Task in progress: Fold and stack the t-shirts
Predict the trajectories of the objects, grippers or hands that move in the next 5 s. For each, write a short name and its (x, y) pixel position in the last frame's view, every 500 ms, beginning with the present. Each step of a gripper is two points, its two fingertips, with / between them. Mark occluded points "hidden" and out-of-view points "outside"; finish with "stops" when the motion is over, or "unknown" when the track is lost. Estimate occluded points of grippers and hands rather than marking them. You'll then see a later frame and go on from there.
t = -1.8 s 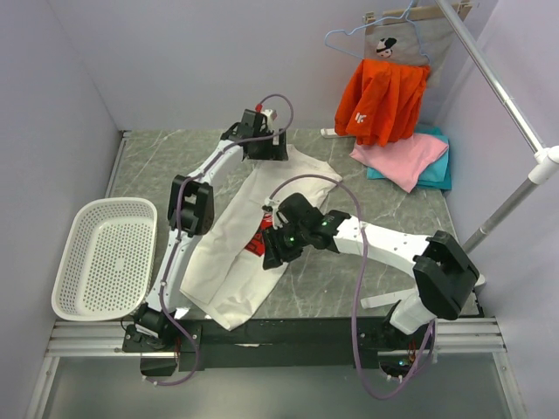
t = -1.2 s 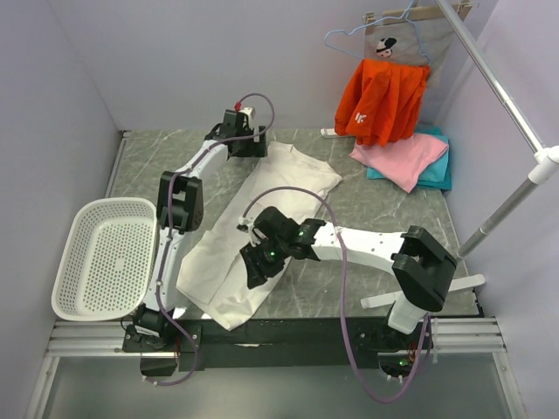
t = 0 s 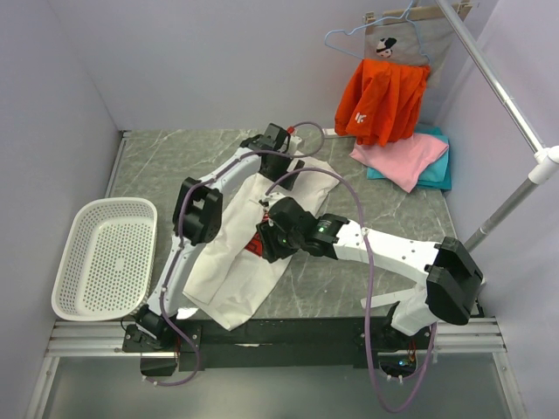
white t-shirt with red print: (255, 240) (243, 221) (234, 205) stops
robot's left gripper: (271, 178)/(291, 190) (259, 166)/(281, 174) (220, 151)/(243, 149) stops
robot's right gripper: (263, 255)/(276, 248) (259, 266)/(271, 259) (253, 277)/(264, 270) (250, 272)/(260, 263) (234, 272)/(245, 261) (253, 261)/(253, 261) (268, 263)/(268, 263) (265, 277)/(270, 272) (256, 278)/(268, 266) (250, 278)/(260, 267) (255, 274)/(265, 264)

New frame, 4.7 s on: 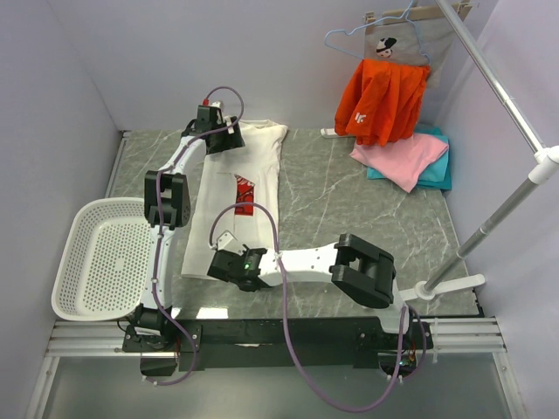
white t-shirt with red print: (234, 205) (236, 204) (238, 203) (240, 202) (241, 203) (243, 213) stops
robot's left gripper: (223, 151)/(244, 146) (223, 151)/(244, 146) (223, 151)/(244, 146) (223, 151)/(244, 146) (219, 158)/(241, 152) (214, 165)/(239, 158) (204, 226)/(231, 215) (195, 272)/(221, 257) (191, 297)/(216, 278) (197, 305)/(217, 289) (210, 298)/(210, 298)
robot's right gripper: (254, 274)/(261, 267) (257, 273)/(265, 265) (264, 266)/(264, 266) (271, 283)/(274, 279) (277, 267)/(294, 256) (284, 241)/(302, 239) (295, 247)/(309, 248) (298, 265)/(311, 266) (297, 270)/(308, 272) (289, 289)/(295, 289) (295, 283)/(295, 283)

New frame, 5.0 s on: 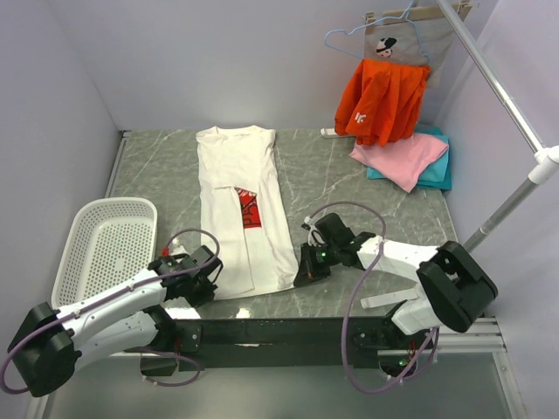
white t-shirt with red print: (244, 216) (244, 216) (244, 216) (247, 217) (251, 219) (247, 198) (245, 194) stops
robot's left gripper: (211, 298)/(211, 298) (197, 310)/(220, 293) (210, 300)/(213, 298) (219, 295)/(219, 295) (220, 285)/(220, 285) (212, 238)/(212, 238) (200, 216)/(223, 203) (195, 211)/(221, 196) (209, 231)/(233, 217) (216, 212)/(240, 199) (212, 206)/(236, 195)
robot's right gripper: (295, 284)/(295, 284) (296, 288)/(307, 288) (288, 281)/(295, 282) (295, 285)/(295, 285) (299, 277)/(299, 277) (285, 221)/(285, 221) (279, 195)/(284, 196) (273, 199)/(279, 200) (262, 219)/(267, 219) (263, 208)/(270, 208) (270, 188)/(276, 189)

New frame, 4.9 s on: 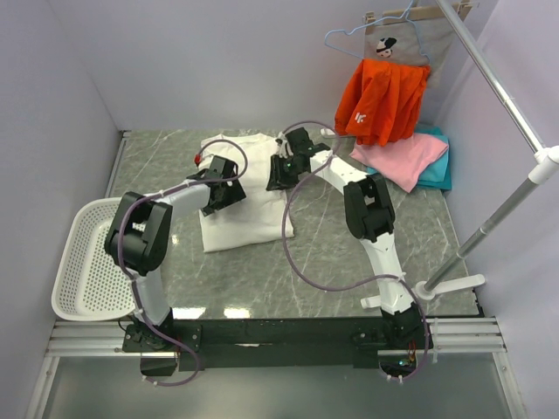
white t-shirt with red print: (245, 193) (244, 189) (244, 189) (244, 188) (249, 187) (251, 187) (251, 187) (251, 189) (257, 213) (263, 234) (264, 214)
robot's left gripper: (213, 210)/(237, 199) (208, 198)/(232, 187) (199, 205)/(224, 192) (200, 215)/(224, 202) (190, 229)/(215, 214) (196, 241)/(220, 226) (219, 238)/(233, 227) (226, 239)/(226, 239) (223, 266)/(223, 266) (228, 289)/(228, 289) (227, 235)/(227, 235)
robot's right gripper: (268, 191)/(274, 191) (283, 179)/(290, 179) (267, 192)/(275, 192) (267, 196)/(275, 195) (289, 198)/(300, 197) (299, 213)/(309, 215) (294, 223)/(302, 226) (290, 230)/(290, 230) (302, 259)/(302, 259) (306, 277)/(306, 277) (301, 222)/(301, 222)

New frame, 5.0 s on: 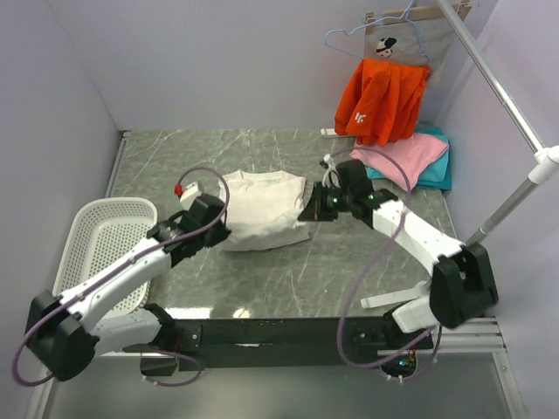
white t-shirt with red print: (264, 212) (259, 202) (259, 193) (259, 192) (259, 192) (259, 192) (259, 192) (258, 192) (254, 189) (250, 185) (250, 185)
robot's left gripper: (226, 230)/(226, 230) (225, 181)/(225, 181) (215, 178)/(231, 169) (223, 158)/(238, 149) (240, 182)/(253, 174) (235, 173)/(249, 166) (244, 181)/(259, 177) (235, 182)/(251, 178) (225, 168)/(240, 162) (214, 170)/(229, 163) (204, 181)/(220, 173)
robot's right gripper: (300, 218)/(300, 218) (289, 179)/(289, 179) (290, 162)/(301, 165) (275, 165)/(286, 167) (268, 171)/(279, 174) (273, 172)/(284, 175) (274, 170)/(285, 173) (274, 170)/(285, 173) (275, 170)/(286, 173) (288, 171)/(301, 173) (290, 164)/(305, 165)

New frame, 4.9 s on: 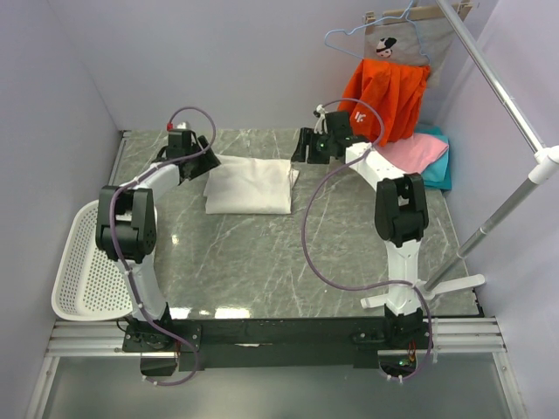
white t-shirt with red print: (250, 185) (250, 185) (250, 193) (259, 229) (259, 243) stops
robot's left gripper: (204, 171)/(220, 163) (206, 187)/(221, 179) (219, 192)/(231, 185) (237, 229)/(237, 229) (219, 247)/(233, 239) (211, 219)/(227, 210) (221, 229)/(236, 222) (212, 218)/(228, 211) (214, 244)/(229, 237) (205, 260)/(220, 251) (215, 254)/(228, 246)
robot's right gripper: (292, 160)/(306, 162) (287, 177)/(300, 179) (276, 184)/(282, 186) (288, 225)/(288, 225) (293, 230)/(302, 232) (288, 213)/(299, 214) (278, 224)/(289, 225) (281, 214)/(292, 213) (276, 243)/(288, 242) (281, 247)/(293, 246) (279, 243)/(292, 241)

